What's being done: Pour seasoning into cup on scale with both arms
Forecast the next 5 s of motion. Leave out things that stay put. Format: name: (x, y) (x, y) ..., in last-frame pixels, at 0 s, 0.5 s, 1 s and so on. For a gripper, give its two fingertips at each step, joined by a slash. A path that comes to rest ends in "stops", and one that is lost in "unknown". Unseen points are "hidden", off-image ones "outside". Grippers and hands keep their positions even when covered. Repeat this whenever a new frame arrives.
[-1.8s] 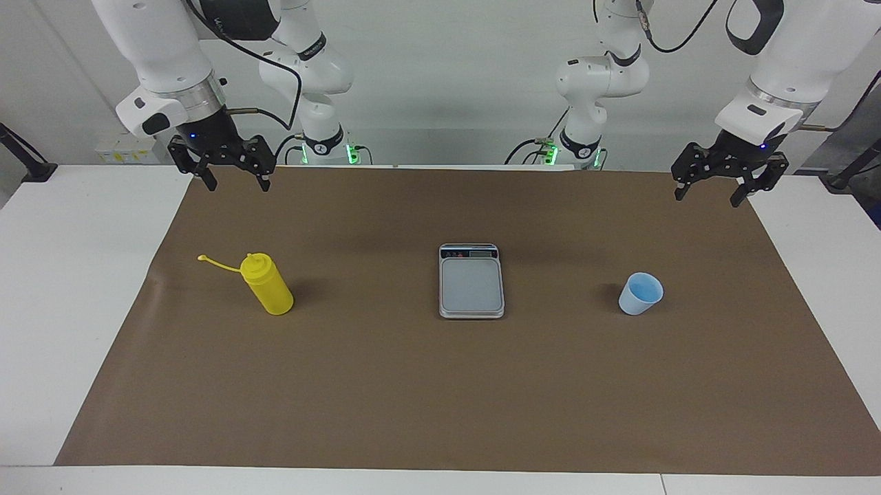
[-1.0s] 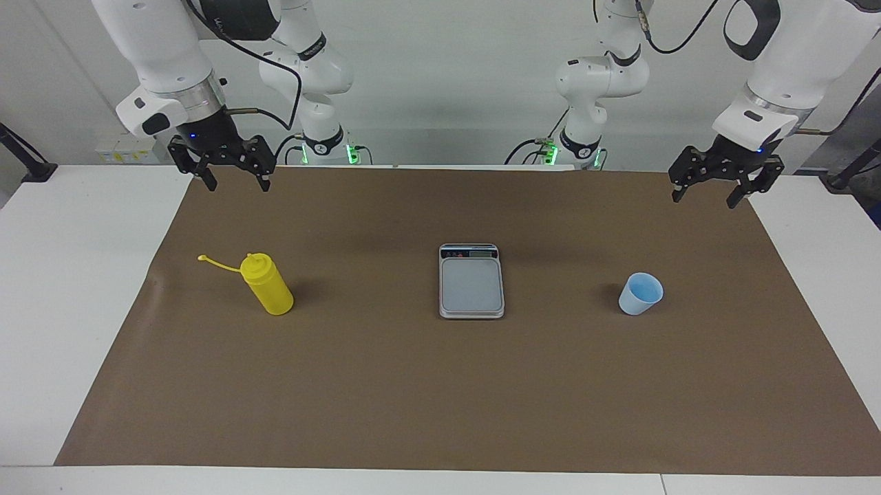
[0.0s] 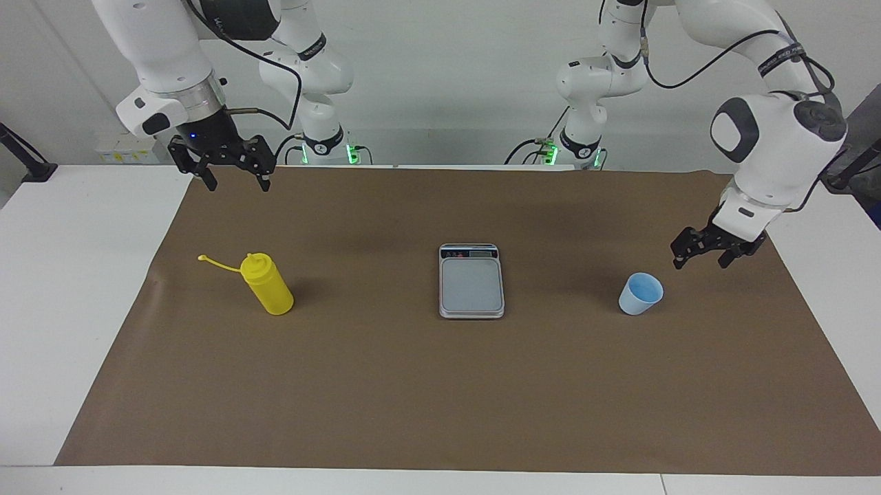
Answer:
light blue plastic cup: (640, 293) (640, 293) (640, 293) (640, 293) (649, 292) (633, 285) (570, 270) (511, 257) (478, 268) (476, 278) (474, 278)
robot's left gripper: (681, 266)/(723, 265) (655, 283)/(690, 276) (645, 293)/(677, 285) (644, 295)/(658, 291) (659, 293)/(660, 293) (654, 286)/(655, 285) (580, 271)/(582, 271) (526, 256)/(528, 256) (492, 267)/(493, 267) (490, 278)/(491, 278) (486, 277)/(487, 277)

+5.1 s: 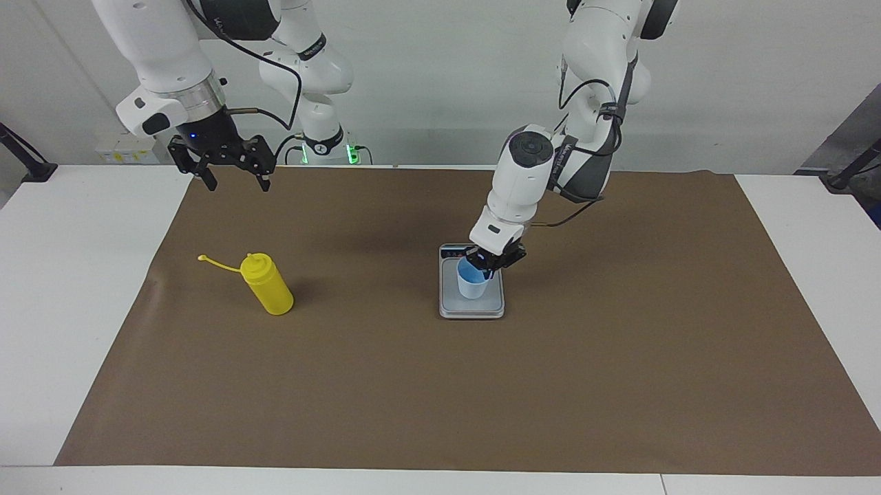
robot's left gripper: (486, 277)/(488, 277) (486, 278)/(489, 277) (478, 279)/(501, 276) (519, 264)/(560, 261) (599, 240)/(645, 242) (652, 231)/(699, 236) (672, 194)/(722, 198) (680, 184)/(729, 187) stops
robot's right gripper: (215, 187)/(265, 188) (215, 187)/(265, 188) (215, 187)/(265, 188) (215, 187)/(265, 188) (215, 187)/(265, 188) (215, 186)/(265, 187) (208, 191)/(258, 186) (187, 212)/(233, 196) (184, 238)/(222, 214) (204, 270)/(234, 241) (223, 283)/(250, 252)

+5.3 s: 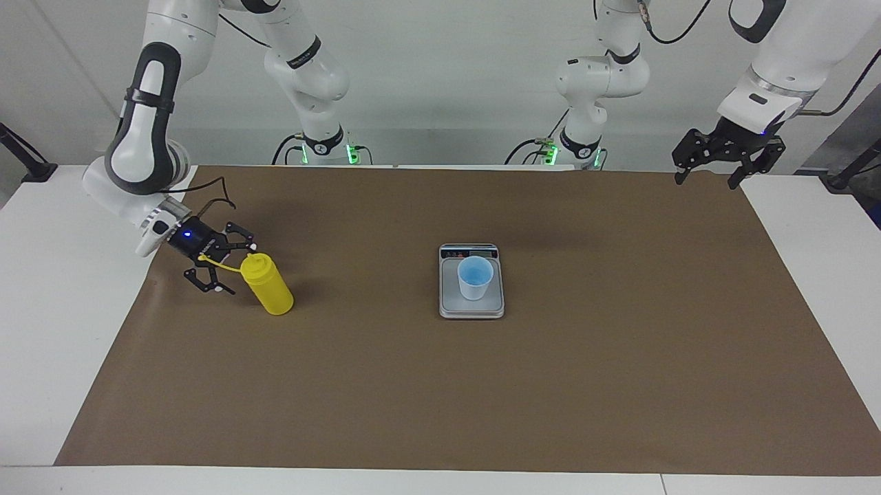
yellow squeeze bottle: (267, 285) (269, 285) (272, 287) (275, 290) (288, 291) (315, 287) (346, 285) (377, 286) (394, 286) (404, 281) (407, 277)
robot's right gripper: (236, 293)/(262, 261) (260, 307)/(285, 275) (272, 310)/(295, 278) (279, 307)/(294, 286) (295, 310)/(309, 293) (326, 304)/(339, 287) (348, 306)/(361, 290) (380, 307)/(393, 292) (396, 308)/(405, 294) (406, 301)/(409, 288) (405, 298)/(404, 286)

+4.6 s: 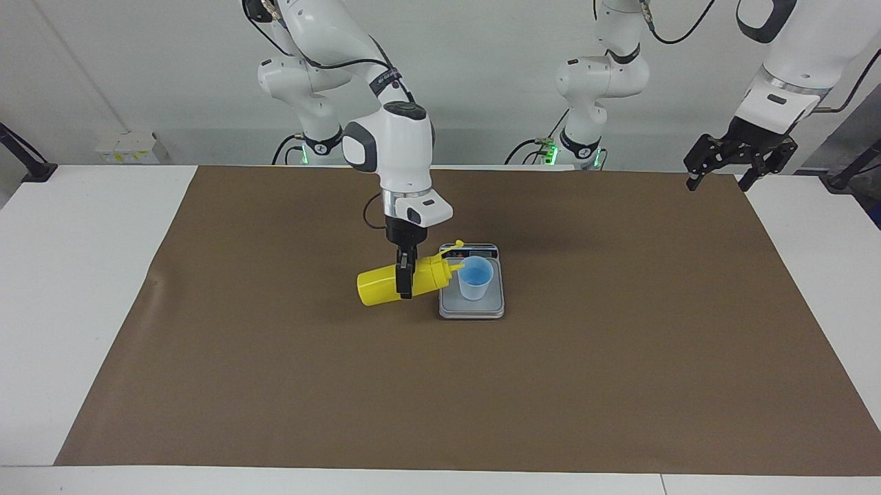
yellow squeeze bottle: (406, 281) (408, 276) (413, 277) (418, 277) (420, 275) (420, 275) (418, 273) (410, 270) (396, 267) (370, 271) (324, 281)
robot's left gripper: (695, 186)/(743, 186) (695, 186)/(743, 186) (695, 186)/(743, 186) (695, 186)/(743, 186) (695, 186)/(743, 186) (695, 186)/(743, 186) (695, 186)/(743, 186) (695, 186)/(743, 186) (686, 188)/(734, 188) stops
robot's right gripper: (405, 301)/(408, 289) (406, 297)/(404, 285) (416, 294)/(411, 283) (417, 297)/(411, 286) (419, 295)/(412, 285) (420, 296)/(412, 285) (418, 295)/(412, 285) (409, 292)/(407, 282) (398, 287)/(402, 275) (373, 291)/(378, 276) (334, 301)/(339, 284)

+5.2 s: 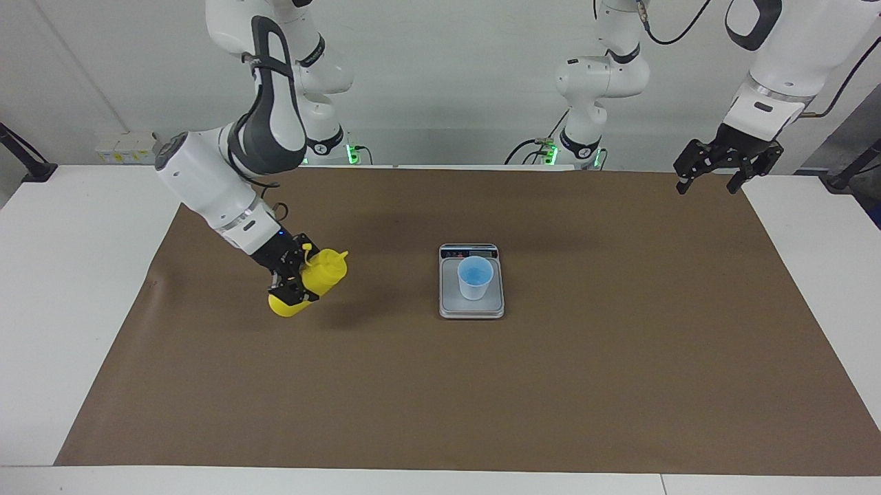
yellow squeeze bottle: (308, 283) (286, 278) (282, 272) (276, 267) (272, 267) (266, 263) stops
robot's right gripper: (316, 301)/(322, 285) (288, 295)/(299, 278) (291, 289)/(303, 273) (284, 283)/(294, 267) (272, 287)/(292, 260) (261, 277)/(279, 247) (216, 269)/(227, 240) (182, 266)/(199, 236) (166, 257)/(196, 226) (213, 223)/(259, 203) (238, 199)/(289, 197)

